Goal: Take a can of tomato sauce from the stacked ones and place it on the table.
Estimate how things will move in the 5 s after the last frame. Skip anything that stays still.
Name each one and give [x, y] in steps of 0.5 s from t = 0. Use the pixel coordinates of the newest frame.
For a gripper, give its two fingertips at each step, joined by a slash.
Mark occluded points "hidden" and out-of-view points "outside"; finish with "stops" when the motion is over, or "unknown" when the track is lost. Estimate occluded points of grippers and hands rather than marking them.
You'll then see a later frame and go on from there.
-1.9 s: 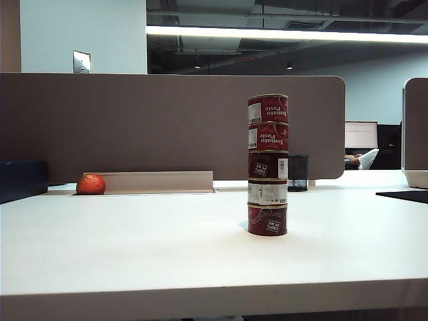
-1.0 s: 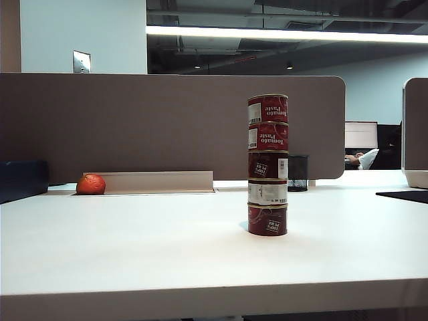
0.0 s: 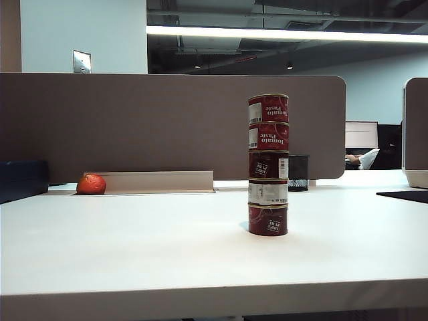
robot's right gripper: outside outside outside outside outside/[314, 8] [249, 28]/[289, 64] [240, 66]/[281, 96] [239, 78]/[280, 105] [238, 69]/[279, 97] [243, 71]/[285, 94] [243, 79]/[284, 101]

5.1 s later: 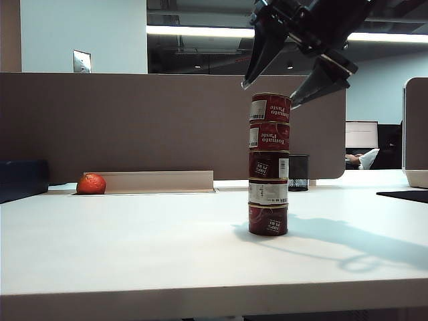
red tomato paste can: [271, 108] [271, 108] [271, 108] [271, 108] [271, 105] [280, 95] [306, 92] [352, 97] [353, 125] [358, 161] [360, 196]
robot's right gripper: [242, 83]/[284, 105] [240, 95]/[281, 116] [240, 97]/[282, 119] [249, 103]/[275, 117] [249, 103]/[275, 116] [255, 81]/[281, 94] [282, 86]/[309, 96] [330, 87]/[360, 95] [328, 113]/[359, 121] [333, 154]/[364, 160] [336, 185]/[367, 189]

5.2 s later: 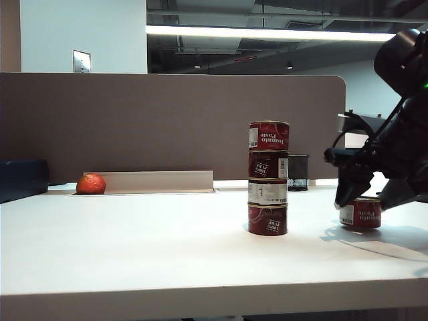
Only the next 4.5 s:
robot's right gripper: [337, 204]/[368, 208] [328, 202]/[373, 208] [338, 152]/[381, 156] [424, 82]/[424, 82] outside outside outside outside outside outside

